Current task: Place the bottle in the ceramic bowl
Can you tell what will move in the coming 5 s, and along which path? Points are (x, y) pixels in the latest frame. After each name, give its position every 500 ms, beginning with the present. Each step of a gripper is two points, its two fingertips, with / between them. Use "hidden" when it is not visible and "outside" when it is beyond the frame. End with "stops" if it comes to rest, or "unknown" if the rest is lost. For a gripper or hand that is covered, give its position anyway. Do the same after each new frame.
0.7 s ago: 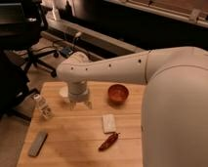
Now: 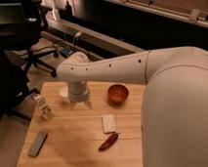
robot's right gripper: (73, 111)/(93, 109) (73, 111)/(93, 109) (73, 111)/(93, 109) (73, 111)/(93, 109) (69, 109)/(89, 107) (49, 104)/(69, 99) (39, 99)/(59, 92) (32, 97)/(52, 89) (25, 100)/(45, 91) (25, 105)/(45, 95) (28, 108)/(48, 98)

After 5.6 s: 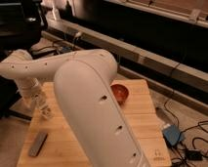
small clear plastic bottle: (44, 107) (44, 107) (41, 108) (50, 96) (73, 88) (91, 88) (107, 90) (115, 89) (119, 88) (120, 88) (119, 86)
robot's right gripper: (30, 109)/(49, 99) (34, 110)/(49, 101) (38, 108)/(40, 107) (48, 97)/(49, 96) (71, 85)/(73, 85) (96, 86)/(97, 86) (106, 87)/(107, 87) (116, 85)/(118, 85) (119, 84)/(120, 84) (118, 83)/(123, 84) (112, 80)/(128, 85)

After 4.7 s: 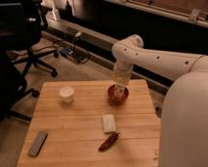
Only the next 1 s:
robot's right gripper: (116, 83)/(125, 85) (110, 79)/(130, 86) (112, 80)/(132, 87)

